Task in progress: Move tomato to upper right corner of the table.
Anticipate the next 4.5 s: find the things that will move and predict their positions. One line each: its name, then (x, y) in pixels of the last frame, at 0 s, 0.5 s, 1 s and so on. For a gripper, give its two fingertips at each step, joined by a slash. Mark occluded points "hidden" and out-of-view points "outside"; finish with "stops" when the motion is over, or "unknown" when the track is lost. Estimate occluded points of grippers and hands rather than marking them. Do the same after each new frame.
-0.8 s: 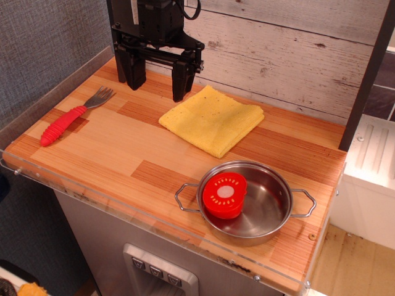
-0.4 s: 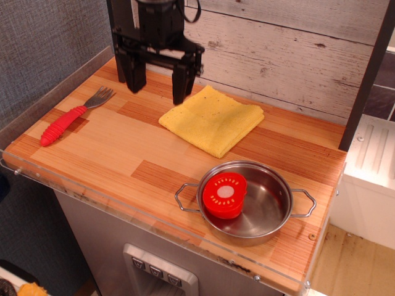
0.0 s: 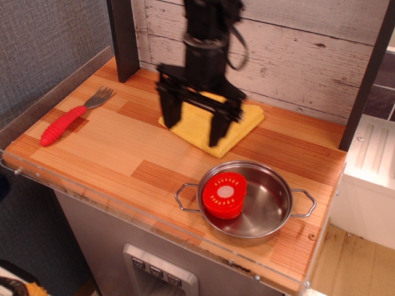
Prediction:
red toy tomato half: (225, 195) (225, 195) (226, 195) (234, 206) (235, 193) (242, 162) (268, 128) (276, 136) (297, 155) (310, 170)
black robot gripper: (170, 128)/(213, 146) (199, 150)/(242, 175) (215, 177)/(257, 206) (220, 200)/(260, 231) (228, 188)/(262, 212) (243, 160)/(271, 175) (268, 126)/(295, 141) (276, 135)/(300, 150) (278, 121)/(314, 137) (264, 95)/(307, 111)

